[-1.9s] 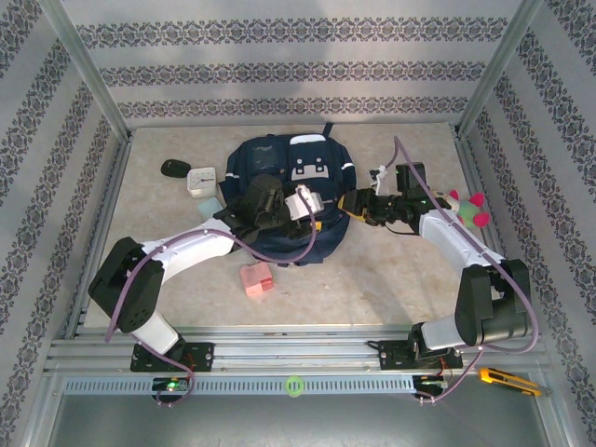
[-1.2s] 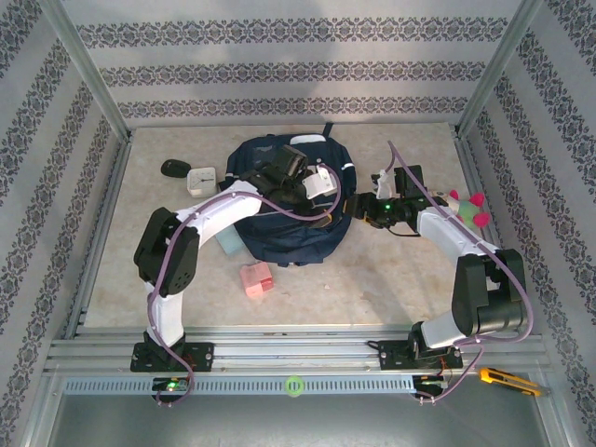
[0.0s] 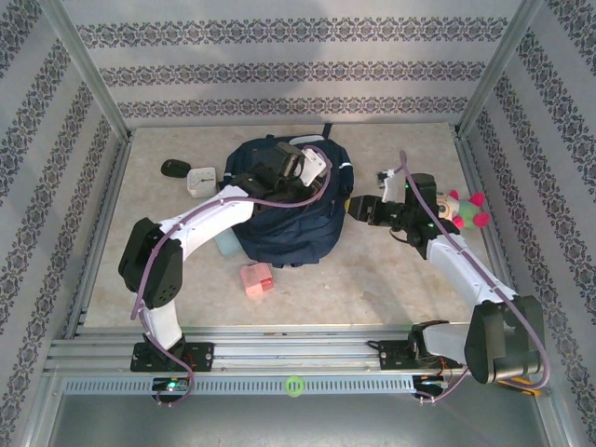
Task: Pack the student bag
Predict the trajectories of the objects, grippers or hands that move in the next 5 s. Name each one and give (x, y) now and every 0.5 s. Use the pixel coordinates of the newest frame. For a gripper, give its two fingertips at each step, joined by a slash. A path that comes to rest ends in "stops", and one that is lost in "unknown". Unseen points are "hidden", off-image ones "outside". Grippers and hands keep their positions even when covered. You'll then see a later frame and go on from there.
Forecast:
robot's left gripper: (319, 188)/(320, 188) (320, 188)/(320, 188) (319, 186)/(320, 186) (317, 183)/(317, 183) (313, 177)/(313, 178) (316, 179)/(317, 179) (317, 186)/(318, 186) (316, 186)/(318, 189) (281, 196)/(294, 202) (289, 228)/(298, 229) (297, 227)/(307, 227)
robot's right gripper: (345, 205)/(354, 206) (329, 212)/(337, 213) (332, 210)/(333, 210) (331, 206)/(331, 206) (317, 214)/(317, 214) (300, 224)/(301, 225) (323, 196)/(329, 205) (322, 194)/(322, 194) stops

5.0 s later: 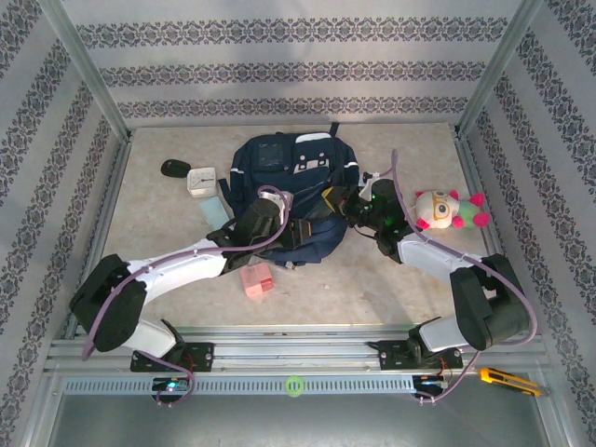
navy blue backpack: (293, 197) (293, 197) (293, 197) (293, 197) (289, 195) (295, 195) (298, 196) (301, 197) (303, 197) (305, 199) (306, 203)
robot's left gripper: (298, 227)/(308, 227) (297, 236)/(306, 236) (304, 234)/(310, 234) (305, 233)/(305, 233) (303, 235)/(303, 235) (269, 222)/(269, 222) (255, 211)/(255, 211) (260, 215)/(260, 215) (264, 218)/(264, 218) (260, 215)/(260, 215) (251, 203)/(251, 203)
robot's right gripper: (324, 194)/(324, 194) (323, 194)/(323, 195) (323, 195)/(323, 195) (316, 195)/(320, 203) (309, 205)/(309, 205) (323, 190)/(323, 190) (326, 183)/(326, 183) (339, 193)/(349, 194) (286, 218)/(294, 201) (286, 205)/(286, 205) (307, 208)/(307, 207)

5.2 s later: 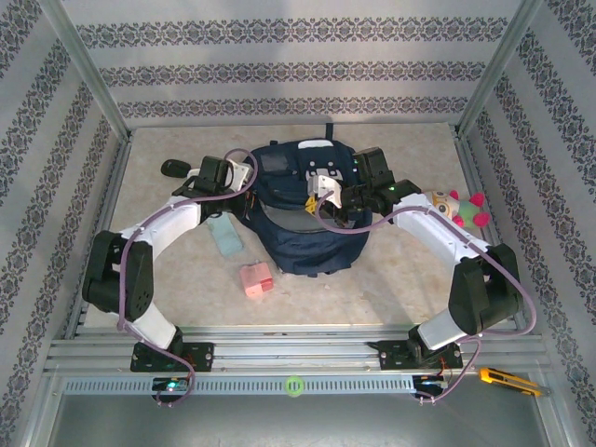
robot's left gripper: (249, 200)/(249, 200) (233, 182)/(247, 184) (218, 203)/(235, 204) (216, 218)/(233, 214) (204, 221)/(226, 212) (209, 242)/(234, 232) (213, 235)/(240, 225) (218, 235)/(246, 220) (218, 238)/(240, 227) (216, 241)/(239, 230) (218, 241)/(236, 234)
robot's right gripper: (308, 209)/(308, 209) (311, 192)/(311, 191) (314, 194)/(314, 194) (309, 214)/(313, 198) (317, 221)/(328, 214) (311, 228)/(324, 223) stops

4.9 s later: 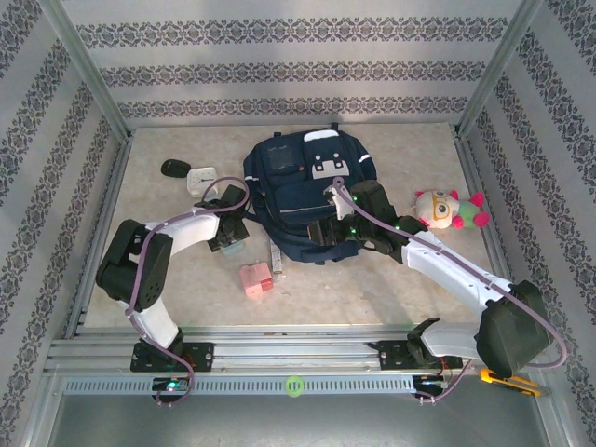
light blue pencil case: (222, 225) (248, 212) (267, 213) (276, 219) (291, 216) (355, 202) (394, 197) (401, 199) (393, 199) (357, 200) (327, 199)
robot's left gripper: (219, 242)/(237, 234) (222, 225)/(242, 226) (246, 225)/(257, 242) (251, 227)/(260, 245) (254, 227)/(263, 246) (285, 221)/(291, 245) (309, 199)/(318, 225) (315, 210)/(316, 213) (311, 166)/(311, 166) stops
robot's right gripper: (309, 230)/(322, 224) (308, 223)/(321, 220) (302, 202)/(315, 204) (292, 201)/(302, 208) (296, 203)/(299, 206) (393, 188)/(394, 192) (430, 197)/(430, 202) (428, 199)/(428, 203) (444, 207)/(445, 212) (382, 211)/(383, 216) (344, 188)/(346, 193)

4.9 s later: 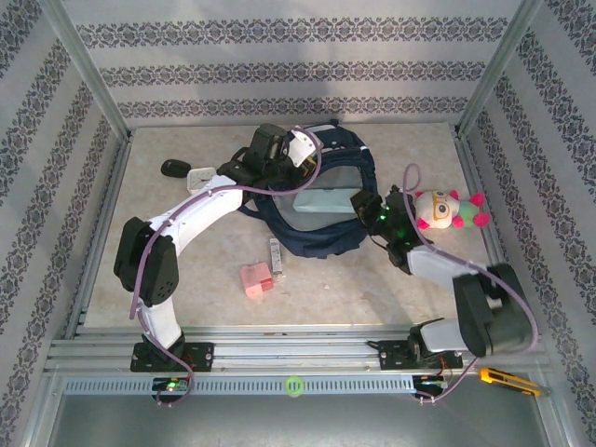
light blue pencil case: (329, 200) (322, 194) (316, 189) (311, 185) (309, 183) (312, 170) (312, 170) hidden hidden hidden hidden
robot's right gripper: (352, 197)/(354, 201) (325, 172)/(326, 176) (325, 175)/(329, 189) (331, 197)/(336, 207) (318, 198)/(321, 203) (330, 172)/(331, 175) (324, 187)/(332, 195) (298, 246)/(317, 249) (268, 278)/(296, 276) (241, 290)/(275, 282) (242, 292)/(273, 281)

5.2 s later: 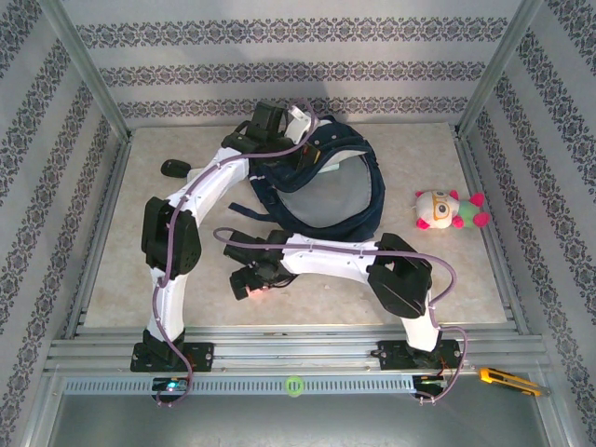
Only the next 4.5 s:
pink pencil sharpener: (256, 279) (256, 279) (256, 280) (288, 256) (321, 224) (324, 205) (321, 199) (316, 201) hidden hidden
robot's left gripper: (316, 154)/(316, 154) (315, 153)/(315, 153) (316, 153)/(316, 153) (315, 156)/(315, 156) (317, 155)/(317, 155) (318, 156)/(318, 156) (315, 156)/(315, 156) (310, 187)/(310, 187) (270, 181)/(288, 191) (242, 186)/(262, 187)
robot's right gripper: (244, 290)/(276, 278) (242, 288)/(273, 277) (243, 286)/(269, 276) (264, 268)/(290, 261) (324, 223)/(348, 227) (324, 196)/(342, 209) (321, 184)/(341, 200) (342, 181)/(362, 192) (332, 213)/(355, 221) (304, 250)/(317, 226)

